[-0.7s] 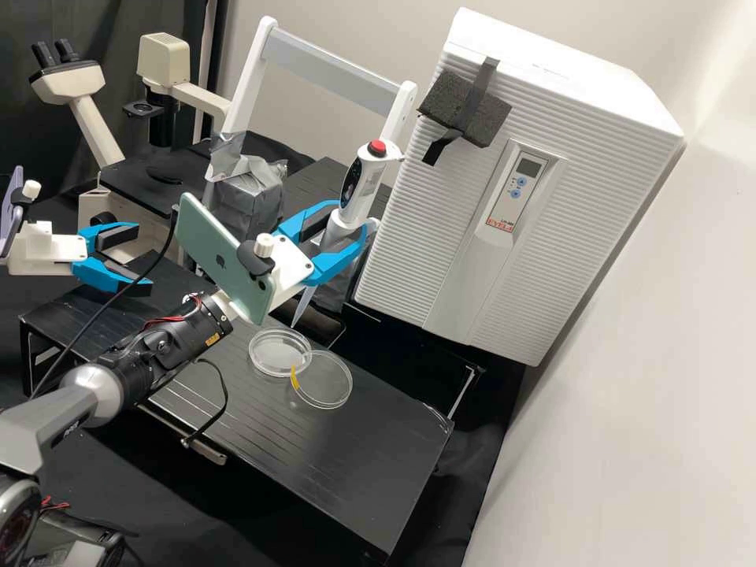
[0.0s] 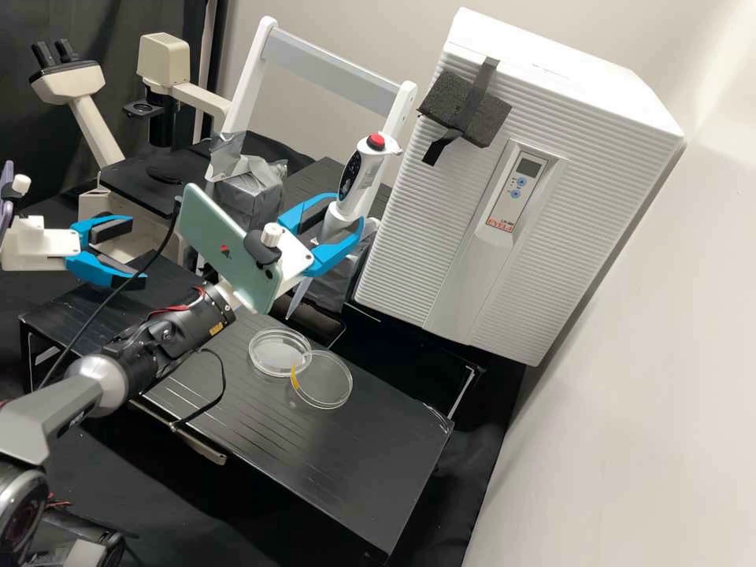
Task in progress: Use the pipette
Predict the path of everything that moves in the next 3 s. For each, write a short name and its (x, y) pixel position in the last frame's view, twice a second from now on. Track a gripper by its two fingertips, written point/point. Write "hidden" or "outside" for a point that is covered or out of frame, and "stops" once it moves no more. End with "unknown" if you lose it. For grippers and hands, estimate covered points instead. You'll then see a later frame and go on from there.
white pipette with red button: (343, 214) (277, 135) (287, 113) (299, 118) stops
robot's left gripper: (127, 277)/(120, 224) (122, 214)/(107, 163) (124, 167)/(101, 116) (132, 167)/(108, 116) stops
robot's right gripper: (357, 227)/(332, 203) (298, 135)/(268, 120) (305, 98)/(275, 86) (321, 117)/(294, 106) (326, 91)/(298, 78) (325, 106)/(298, 92) (323, 112)/(296, 99)

